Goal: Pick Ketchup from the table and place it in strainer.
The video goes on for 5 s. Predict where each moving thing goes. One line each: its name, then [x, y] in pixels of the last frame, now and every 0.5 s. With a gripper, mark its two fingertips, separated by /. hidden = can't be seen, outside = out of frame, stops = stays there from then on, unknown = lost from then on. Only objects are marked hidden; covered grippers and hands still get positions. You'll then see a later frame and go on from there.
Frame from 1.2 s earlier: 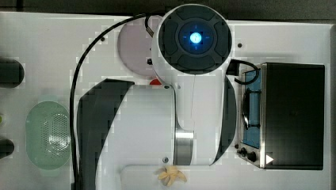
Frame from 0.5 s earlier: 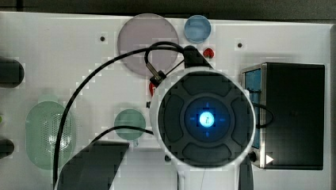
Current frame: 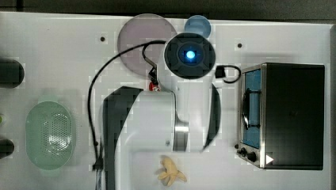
red ketchup bottle: [160, 100] hidden hidden hidden [162, 99] [159, 98] hidden hidden hidden [63, 121] [51, 129]
gripper: [186, 101]/[161, 83] [178, 98]/[152, 93] [172, 89]/[148, 90] [171, 106]/[150, 108] [172, 105]/[151, 108] [168, 103]/[153, 106] [169, 109]/[154, 111] [165, 97]/[145, 100] [124, 107]/[102, 109] [66, 129]/[46, 129] [51, 135]/[27, 133]

